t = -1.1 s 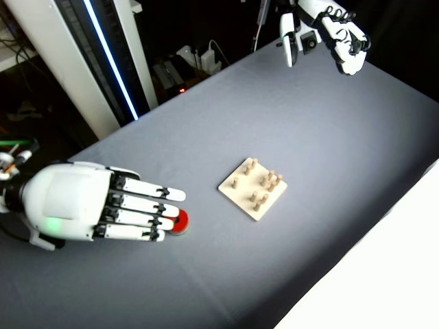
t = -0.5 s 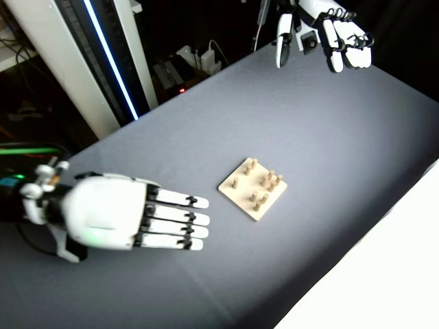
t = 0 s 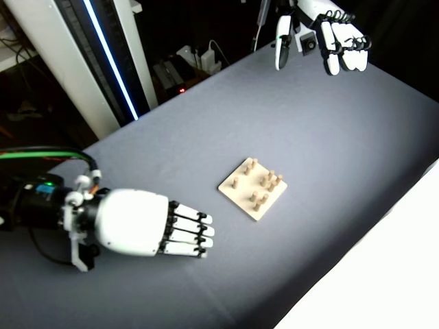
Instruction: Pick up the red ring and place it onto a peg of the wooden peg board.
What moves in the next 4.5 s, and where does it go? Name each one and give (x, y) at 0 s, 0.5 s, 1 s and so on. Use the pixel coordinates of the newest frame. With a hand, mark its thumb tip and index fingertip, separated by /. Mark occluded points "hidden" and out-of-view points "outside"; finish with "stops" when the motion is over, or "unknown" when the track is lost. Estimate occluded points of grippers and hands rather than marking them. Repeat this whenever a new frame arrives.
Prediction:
left robot hand: (171, 212)/(211, 220) (171, 214)/(201, 221) (172, 215)/(192, 221) (180, 205)/(199, 210) (216, 175)/(234, 174) (231, 175)/(248, 172) (232, 177)/(251, 175) (231, 176)/(252, 174) (233, 168)/(261, 167) (206, 158)/(248, 158)
right robot hand: (278, 69)/(333, 74) (280, 70)/(332, 74) (281, 70)/(331, 75) (281, 70)/(333, 73) (281, 68)/(341, 67) (281, 67)/(354, 57) (279, 66)/(352, 57) (280, 66)/(351, 56) (279, 66)/(346, 58) (281, 64)/(353, 51)

